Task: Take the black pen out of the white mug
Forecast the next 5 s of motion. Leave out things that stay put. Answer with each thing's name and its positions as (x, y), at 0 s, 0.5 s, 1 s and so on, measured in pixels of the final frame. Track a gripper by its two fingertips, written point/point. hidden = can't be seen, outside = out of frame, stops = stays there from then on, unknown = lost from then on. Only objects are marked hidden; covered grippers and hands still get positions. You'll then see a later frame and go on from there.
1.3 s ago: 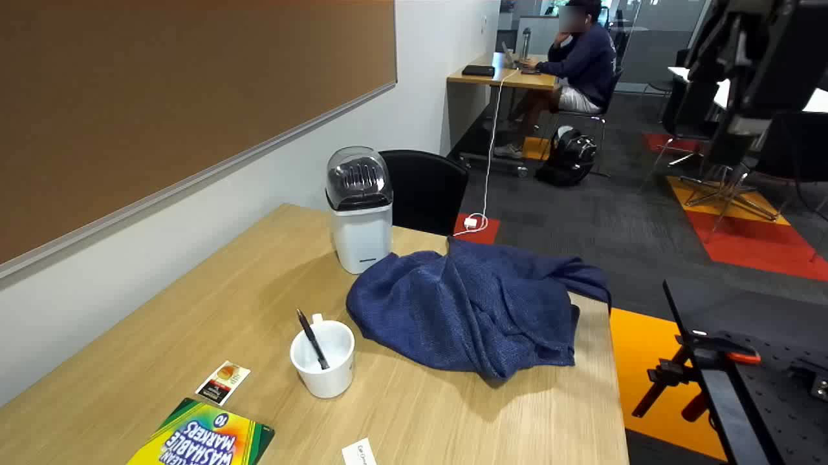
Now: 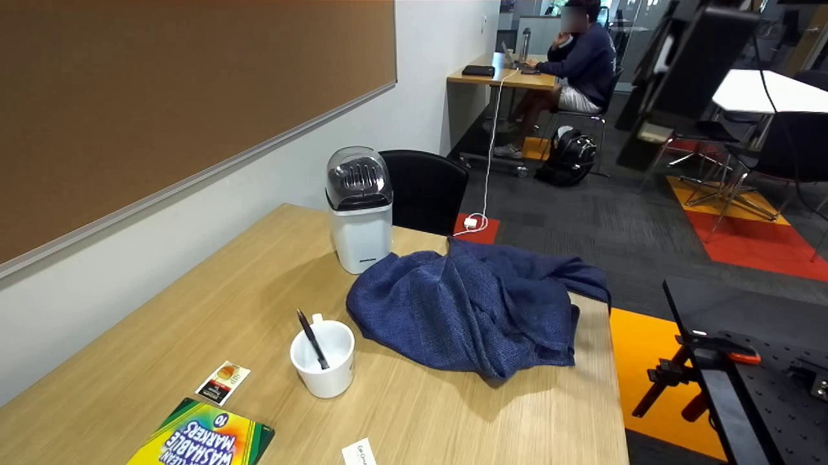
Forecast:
gripper: (617, 130)/(622, 164) (523, 186)/(499, 222) (455, 220)/(417, 260) (395, 234)/(346, 274) (368, 265)/(320, 308) (369, 297)/(322, 338) (372, 305)/(326, 346) (372, 307)/(326, 347) (348, 308)/(308, 341) (330, 319)/(300, 343) (330, 329)/(302, 351)

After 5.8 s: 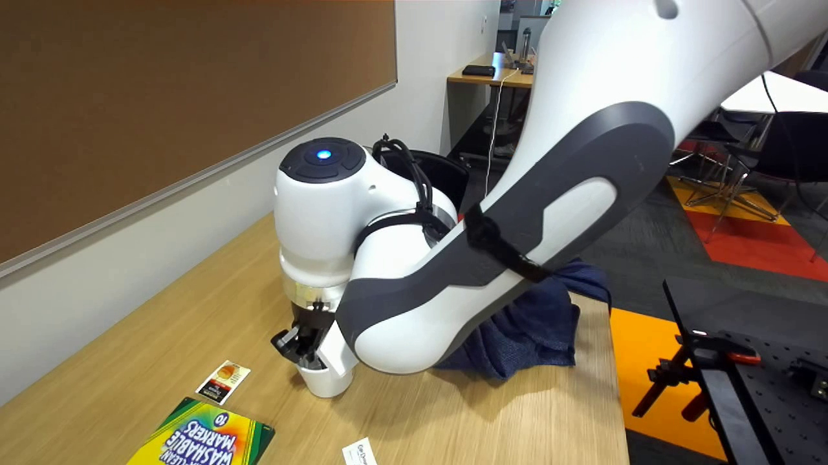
black pen: (312, 340) (311, 341) (310, 343) (306, 339) (310, 320) (345, 312) (400, 333) (427, 364) (444, 398) (458, 432) (448, 447)
gripper: (332, 335)/(308, 356) (325, 337)/(304, 357) (312, 347)/(307, 352) (302, 339)/(297, 344) (300, 310)/(294, 316) (335, 292)/(329, 298) (398, 322)/(394, 330) (446, 363)/(443, 372) (473, 396)/(470, 404) (454, 425)/(452, 433) (456, 424)/(444, 455)

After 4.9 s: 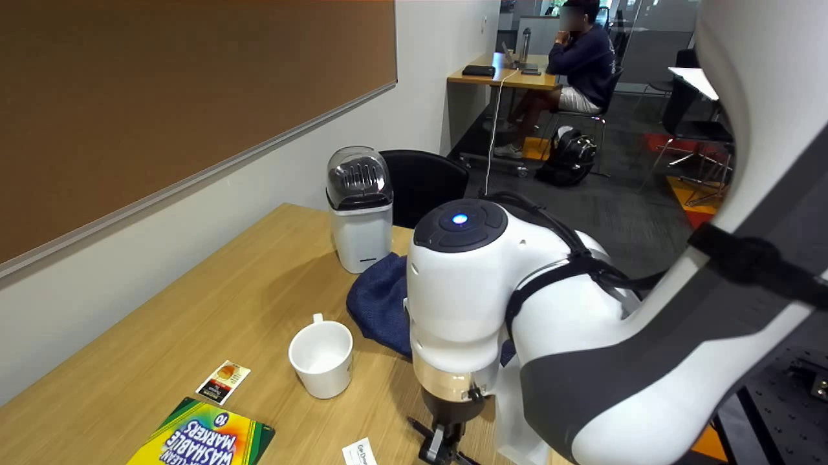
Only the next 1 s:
gripper: (455, 429)/(447, 451) (451, 400)/(428, 456) (438, 349)/(405, 405)

